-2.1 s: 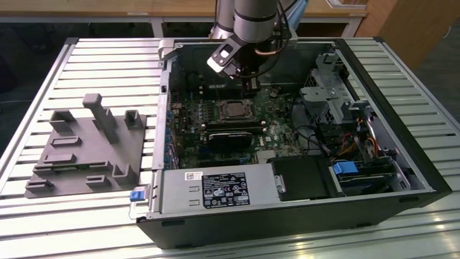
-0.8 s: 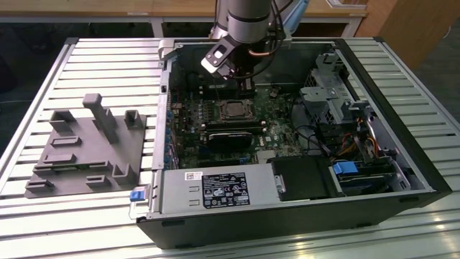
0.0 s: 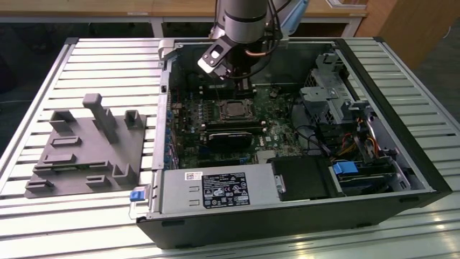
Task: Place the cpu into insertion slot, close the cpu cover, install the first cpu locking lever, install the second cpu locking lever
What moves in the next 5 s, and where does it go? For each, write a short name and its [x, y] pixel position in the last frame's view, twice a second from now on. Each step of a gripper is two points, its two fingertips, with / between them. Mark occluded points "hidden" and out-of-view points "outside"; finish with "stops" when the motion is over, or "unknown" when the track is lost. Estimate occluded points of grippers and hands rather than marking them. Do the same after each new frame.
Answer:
gripper: [240, 102]/[240, 102] [239, 102]/[239, 102] [238, 102]/[238, 102] [238, 102]/[238, 102] [238, 102]/[238, 102] [238, 100]/[238, 100] [239, 97]/[239, 97] [239, 91]/[239, 91] stops

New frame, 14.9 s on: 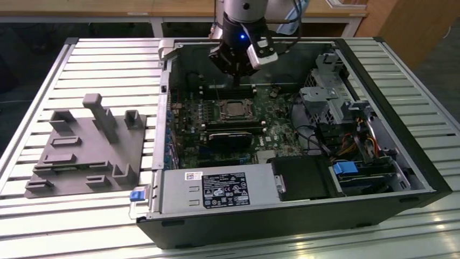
gripper: [236, 90]/[236, 90] [236, 90]/[235, 90] [235, 90]/[234, 90] [231, 91]/[230, 91] [227, 91]/[227, 91] [223, 92]/[223, 92] [221, 92]/[221, 92] [217, 93]/[217, 93] [213, 93]/[213, 93] stops

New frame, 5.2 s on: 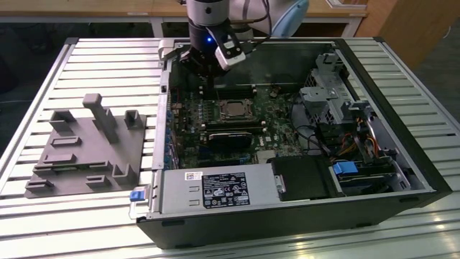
metal CPU locking lever: [217, 91] [217, 91] [217, 91] [218, 91] [222, 91] [229, 94] stops
gripper: [211, 91]/[211, 91] [210, 90]/[210, 90] [210, 89]/[210, 89] [213, 89]/[213, 89] [221, 88]/[220, 88] [227, 88]/[227, 88] [227, 88]/[227, 88] [227, 90]/[227, 90] [229, 91]/[229, 91] stops

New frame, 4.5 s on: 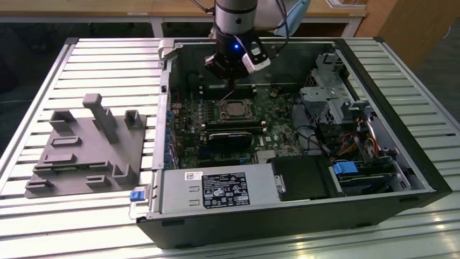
gripper: [231, 92]/[230, 92] [231, 92]/[231, 92] [232, 93]/[232, 93] [236, 94]/[236, 94] [238, 94]/[238, 94] [239, 95]/[239, 95] [240, 96]/[240, 96] stops

